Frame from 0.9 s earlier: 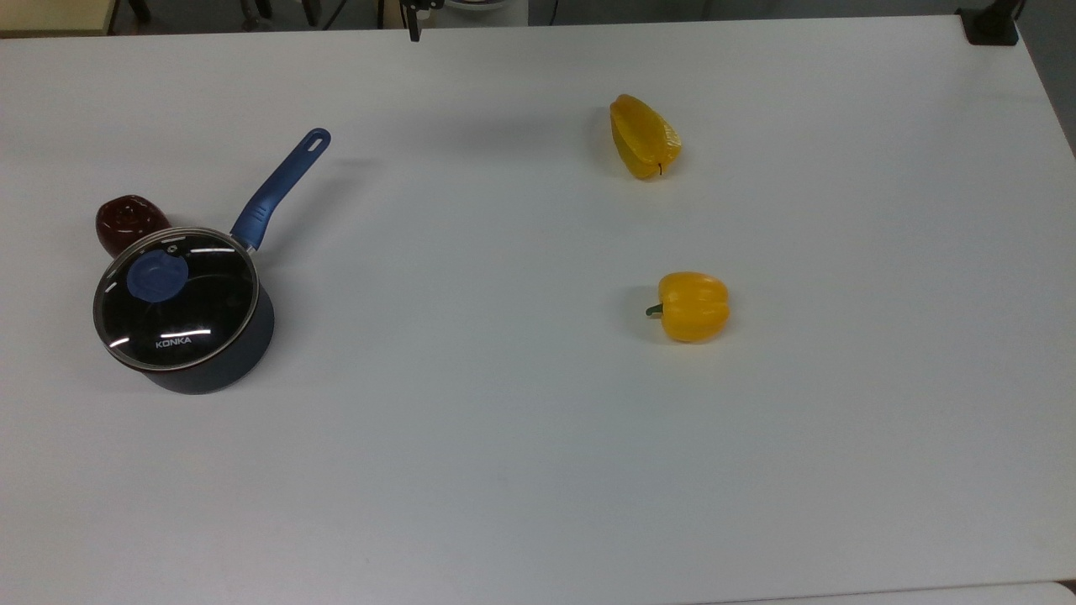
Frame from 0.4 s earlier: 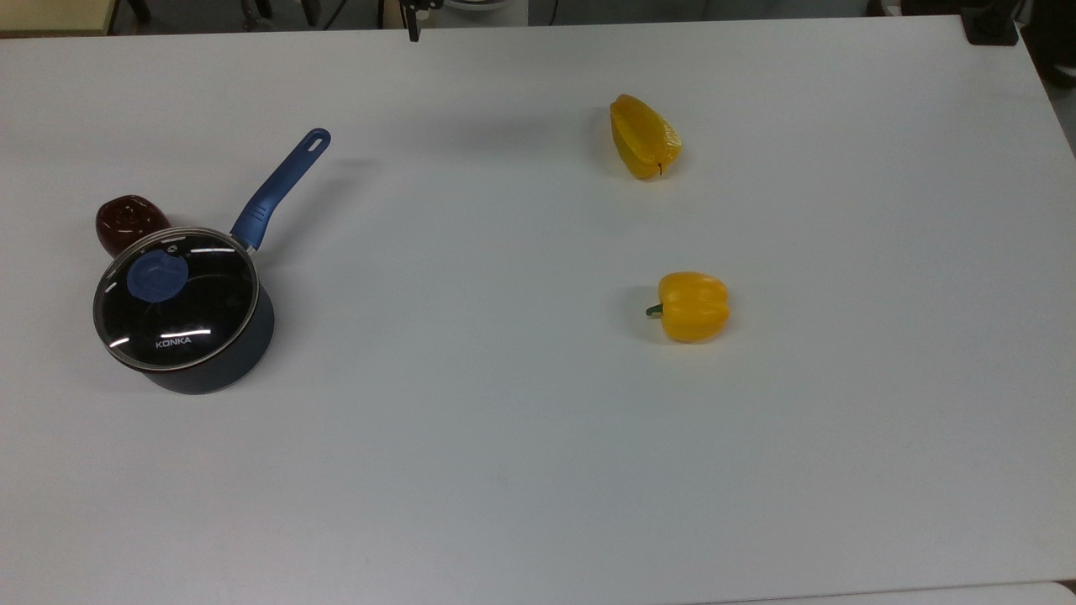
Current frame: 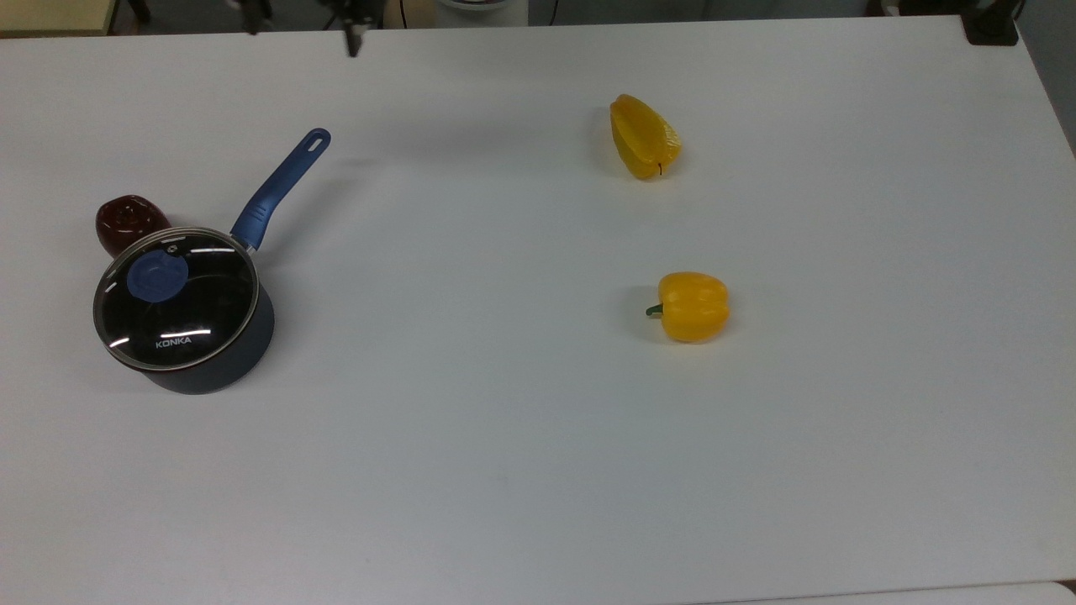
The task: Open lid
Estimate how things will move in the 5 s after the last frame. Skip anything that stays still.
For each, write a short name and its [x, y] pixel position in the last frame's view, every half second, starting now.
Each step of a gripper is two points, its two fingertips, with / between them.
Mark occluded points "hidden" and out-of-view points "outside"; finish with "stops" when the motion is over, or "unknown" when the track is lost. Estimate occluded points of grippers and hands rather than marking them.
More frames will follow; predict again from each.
glass lid with blue knob: [175, 297] [175, 297] [175, 297] [175, 297] [173, 297] [170, 297] [170, 295] [222, 289] [377, 310] [465, 332] [486, 348]
gripper: [254, 36]/[343, 54] [130, 129]/[211, 158] [86, 224]/[159, 257] [105, 255]/[176, 286] [114, 262]/[184, 293] [134, 277]/[185, 299] [124, 270]/[174, 291] [179, 255]/[229, 277] [354, 280]/[406, 299] [443, 309]/[494, 324] [460, 330]/[511, 343]

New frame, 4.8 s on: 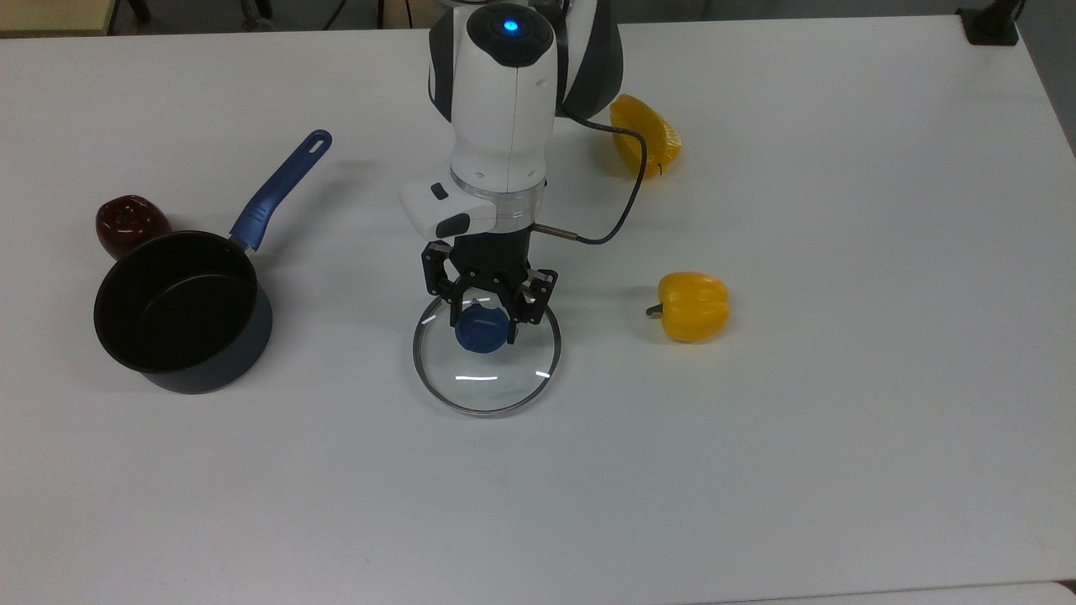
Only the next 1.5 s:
gripper: [459, 328]/[510, 341] [461, 332]/[511, 345] [460, 329]/[524, 344] [434, 257]/[512, 276]

